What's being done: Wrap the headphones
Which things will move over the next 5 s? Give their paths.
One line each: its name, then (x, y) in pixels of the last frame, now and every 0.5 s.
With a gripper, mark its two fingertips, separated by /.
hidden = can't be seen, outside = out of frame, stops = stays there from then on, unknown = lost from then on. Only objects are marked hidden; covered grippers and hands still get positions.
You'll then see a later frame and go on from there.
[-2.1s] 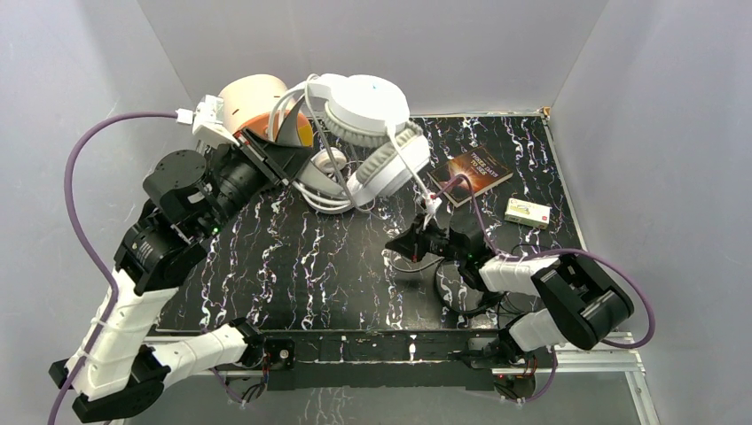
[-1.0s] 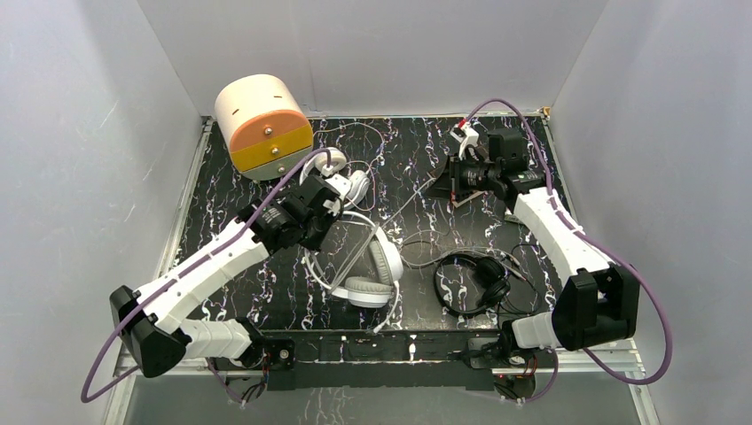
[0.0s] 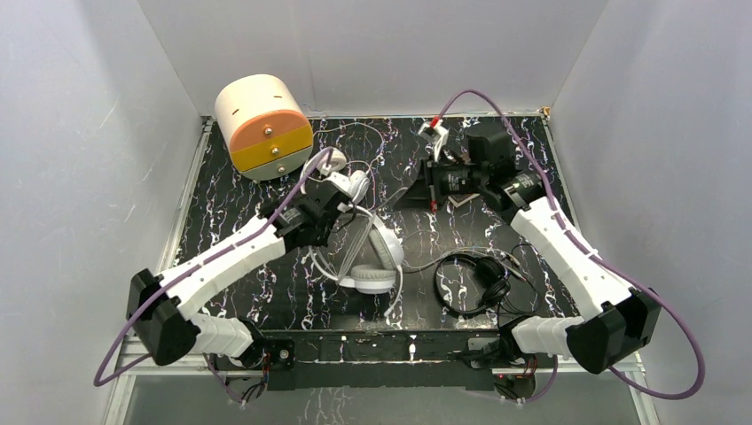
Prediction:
large white headset with cable: (362, 252) (362, 199) (366, 164) (356, 146) (344, 129) (335, 116) (336, 121) (339, 153) (348, 195) (389, 231) (405, 246)
robot's left gripper: (312, 231)/(313, 232) (319, 199)/(320, 199) (313, 172)/(314, 171) (307, 157)/(308, 156) (292, 135)/(293, 135) (299, 137)/(300, 136) (302, 140)/(303, 139) (304, 142)/(305, 142) (314, 163)/(314, 164) (341, 206)/(342, 206) (358, 239)/(359, 239)
robot's right gripper: (393, 206)/(393, 206) (355, 236)/(355, 236) (346, 246)/(353, 241) (362, 262)/(385, 245) (378, 249)/(405, 237) (416, 209)/(439, 225) (395, 229)/(407, 260) (386, 240)/(387, 248) (415, 213)/(415, 213) (415, 146)/(415, 146) (424, 130)/(424, 130)

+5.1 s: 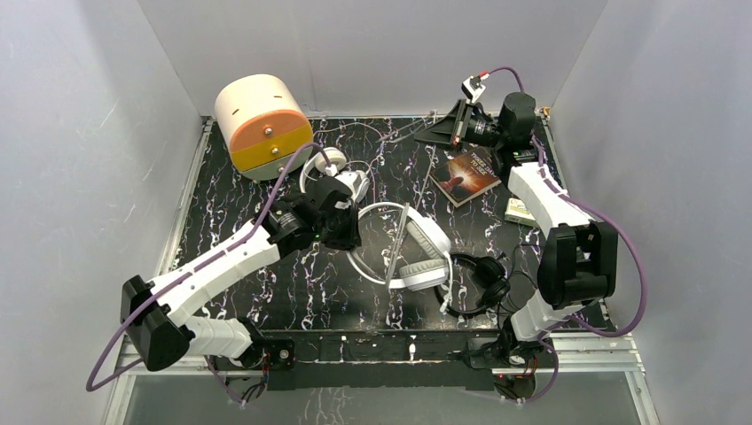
large white headset with cable: (407, 248) (410, 247) (393, 228) (380, 201) (364, 177) (369, 172) (370, 171) (364, 191) (356, 212) (349, 216) (348, 216)
robot's left gripper: (359, 244)/(360, 244) (365, 242)/(366, 243) (347, 229)/(348, 229) (340, 207)/(341, 207) (325, 187)/(327, 187) (329, 186)/(330, 186) (327, 183)/(328, 183) (321, 207)/(322, 206) (312, 222)/(313, 221) (307, 225)/(308, 225) (307, 226)/(308, 225)
robot's right gripper: (416, 135)/(416, 135) (409, 125)/(409, 125) (382, 139)/(383, 140) (362, 197)/(362, 196) (382, 190)/(394, 179) (459, 164)/(486, 174) (410, 206)/(427, 211) (368, 262)/(385, 256) (352, 264)/(365, 254) (348, 264)/(362, 254) (358, 267)/(363, 264)

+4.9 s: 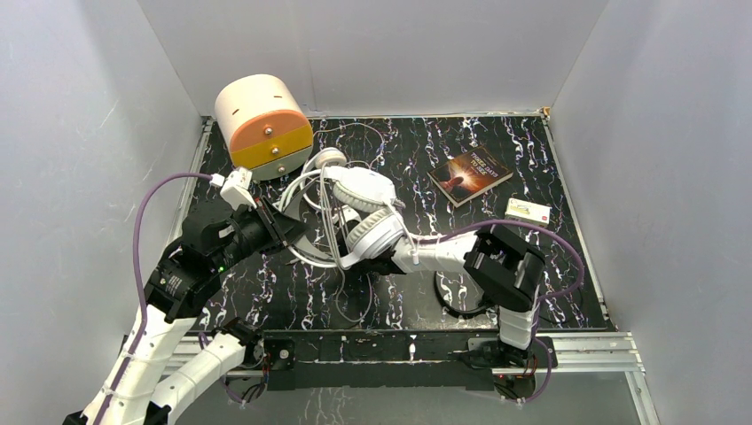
large white headset with cable: (348, 216) (352, 224) (361, 247) (364, 253) (366, 246) (370, 228) (374, 210) (365, 190) (342, 168) (345, 158) (353, 152)
robot's left gripper: (307, 225)/(308, 225) (314, 227)/(315, 227) (332, 238)/(333, 239) (325, 244)/(326, 244) (326, 248)/(328, 248) (338, 241)/(339, 241) (339, 223)/(340, 223) (330, 197)/(331, 197) (294, 181)/(295, 181) (297, 186)/(298, 185) (308, 180)/(309, 179)
robot's right gripper: (354, 269)/(367, 260) (366, 261)/(366, 261) (419, 198)/(419, 198) (454, 111)/(455, 111) (397, 94)/(397, 94) (344, 138)/(344, 138) (344, 210)/(344, 210) (334, 255)/(334, 255) (363, 270)/(384, 247) (422, 214)/(458, 201) (438, 193)/(465, 191)

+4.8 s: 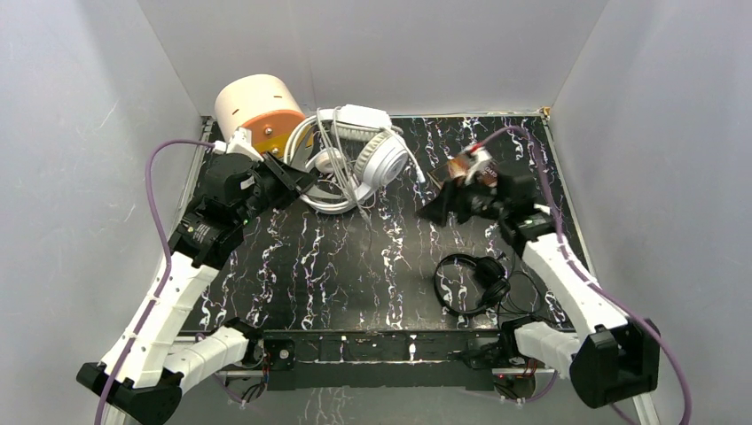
large white headset with cable: (350, 154) (358, 147) (362, 148) (362, 149) (360, 148) (357, 154) (377, 177) (386, 197) (372, 188) stops
robot's left gripper: (314, 178)/(315, 177) (331, 171)/(331, 170) (332, 169)/(333, 168) (330, 172)/(331, 171) (330, 170)/(330, 169) (312, 167)/(313, 166) (336, 181)/(337, 181) (347, 209)/(348, 209) (337, 207)/(338, 206) (325, 204)/(326, 203) (325, 209)/(326, 209)
robot's right gripper: (415, 212)/(433, 204) (369, 265)/(363, 233) (361, 261)/(358, 227) (315, 266)/(320, 231) (302, 239)/(306, 227) (337, 261)/(337, 261) (388, 241)/(388, 241) (396, 236)/(397, 234) (381, 239)/(388, 237) (389, 248)/(405, 250) (387, 229)/(403, 254)

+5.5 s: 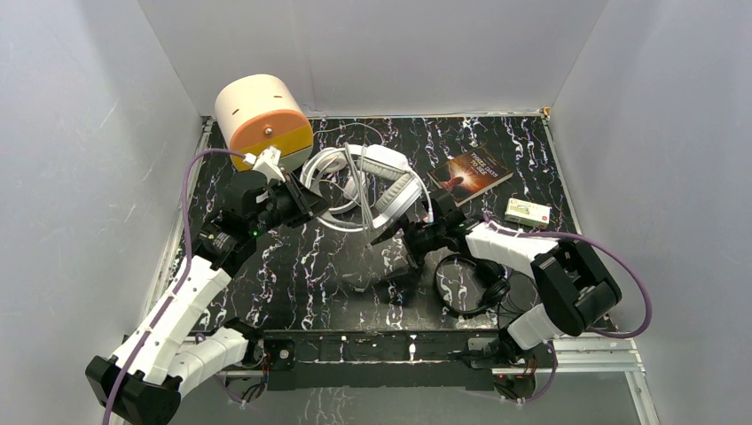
large white headset with cable: (367, 189) (368, 187) (371, 186) (373, 188) (378, 196) (381, 209) (384, 222) (381, 224) (371, 220) (368, 216) (359, 219)
robot's left gripper: (329, 203)/(330, 203) (332, 202)/(333, 201) (334, 201)/(335, 201) (335, 201)/(336, 200) (343, 214)/(344, 213) (345, 231)/(346, 231) (344, 217)/(345, 218) (338, 201)/(339, 203) (340, 166)/(341, 167) (341, 168)/(342, 169) (351, 147)/(351, 148)
robot's right gripper: (367, 248)/(382, 279) (362, 251)/(373, 277) (362, 254)/(368, 271) (360, 264)/(365, 278) (372, 264)/(372, 264) (391, 227)/(391, 227) (382, 205)/(382, 205) (379, 192)/(379, 192) (358, 201)/(357, 200) (346, 198)/(345, 197) (331, 217)/(329, 215)

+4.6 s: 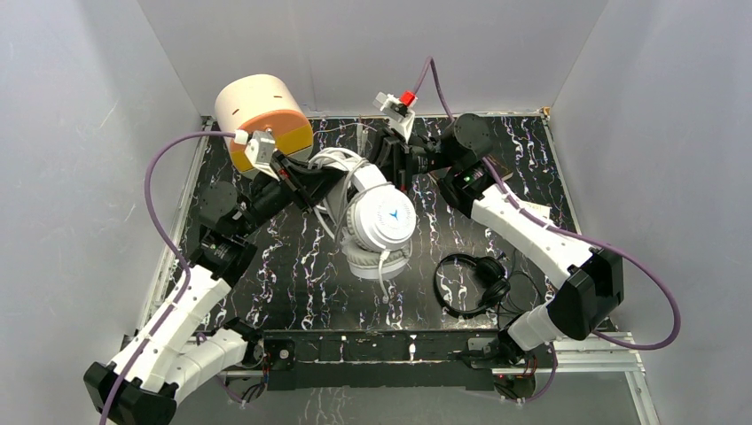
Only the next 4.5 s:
large white headset with cable: (369, 215) (356, 221) (343, 220) (338, 231) (329, 249) (343, 236) (356, 223) (364, 219) (368, 220) (371, 225)
robot's left gripper: (340, 168)/(341, 169) (351, 147)/(352, 149) (342, 138)/(342, 140) (339, 156)/(339, 158) (313, 176)/(313, 177) (316, 195)/(317, 196) (322, 218)/(323, 217) (332, 240)/(333, 239) (347, 246)/(348, 245) (345, 243)/(345, 242)
robot's right gripper: (346, 198)/(345, 197) (331, 216)/(330, 215) (315, 227)/(313, 226) (320, 229)/(318, 226) (348, 193)/(348, 192) (381, 182)/(382, 182) (383, 193)/(383, 193) (380, 202)/(380, 202) (380, 199)/(380, 199) (383, 213)/(384, 213)

